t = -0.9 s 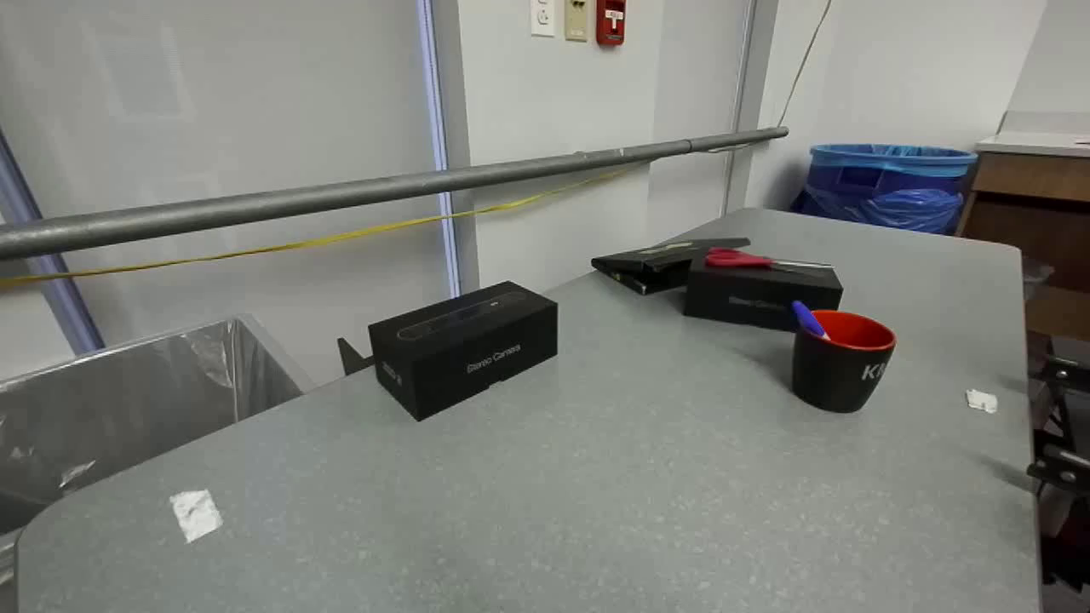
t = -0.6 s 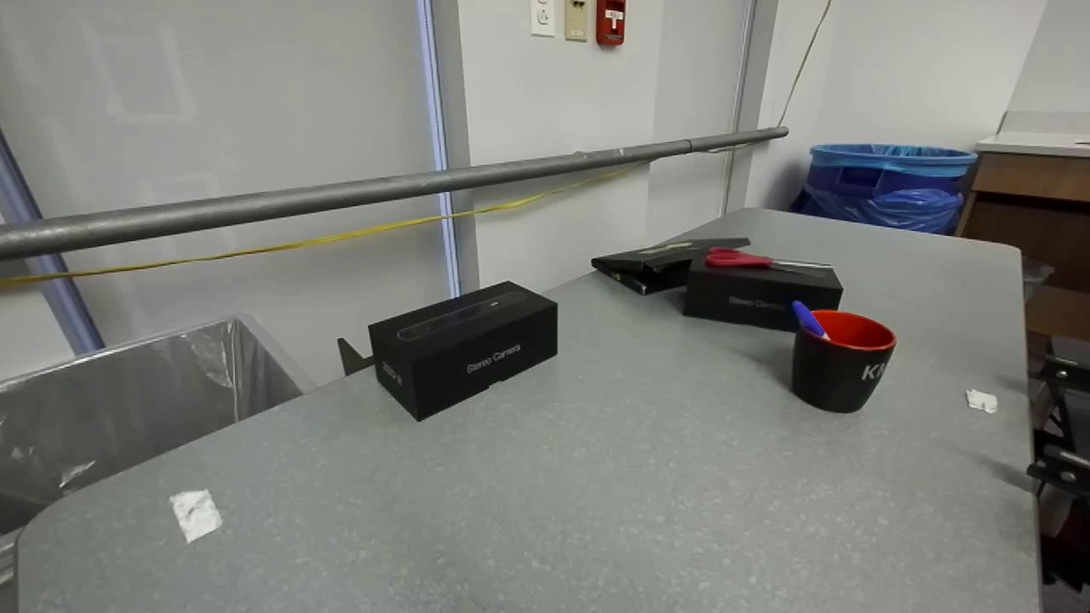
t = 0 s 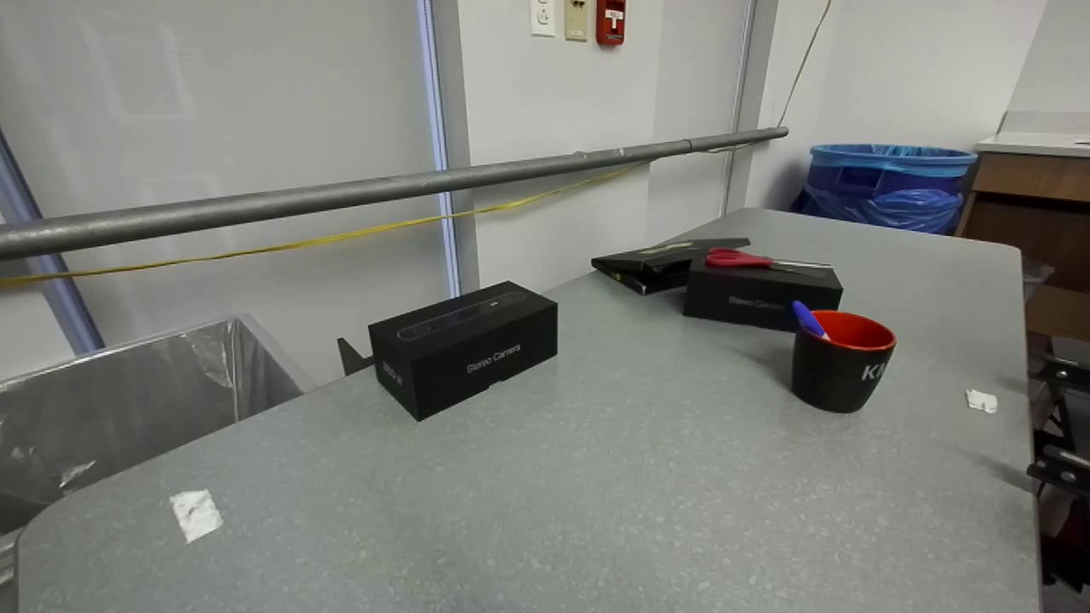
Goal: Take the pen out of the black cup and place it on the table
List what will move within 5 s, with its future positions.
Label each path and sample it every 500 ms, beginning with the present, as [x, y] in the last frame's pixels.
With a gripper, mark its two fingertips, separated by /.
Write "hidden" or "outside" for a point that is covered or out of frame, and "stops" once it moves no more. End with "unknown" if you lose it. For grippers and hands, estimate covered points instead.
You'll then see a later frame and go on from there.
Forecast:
white marker pen with blue cap: [829, 342] [829, 342] [829, 342] [829, 342] [829, 342] [829, 342] [829, 342] [830, 343] [836, 349] [846, 306] [832, 294]
gripper: outside [924, 92]/[921, 111] [919, 100]/[916, 121] [847, 205]/[842, 241] [829, 241]/[824, 278] [828, 260]/[826, 298] [814, 289]/[811, 330] [809, 309]/[809, 341] [806, 317]/[806, 325] [811, 291]/[811, 297] [843, 177]/[844, 183]

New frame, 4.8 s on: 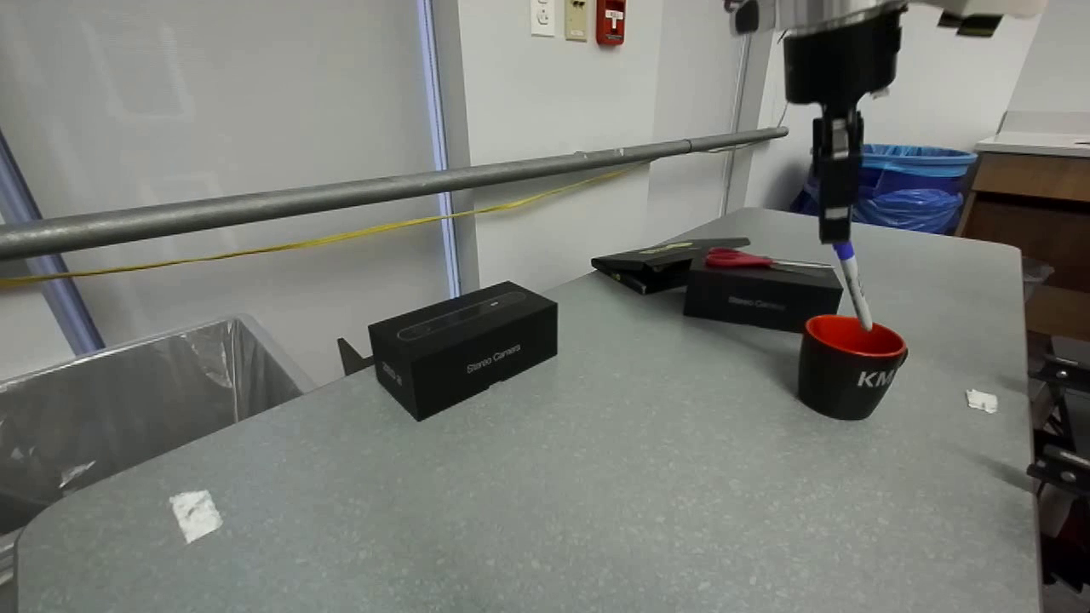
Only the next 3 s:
white marker pen with blue cap: [852, 281] [802, 314] [753, 346] [735, 362] [719, 376] [706, 386] [705, 385]
gripper: [832, 230]/[833, 237] [814, 164]/[815, 169] [736, 291]/[736, 295] [709, 331]/[707, 334] [688, 338]/[684, 342] [689, 334]/[669, 351] [691, 322]/[660, 346]

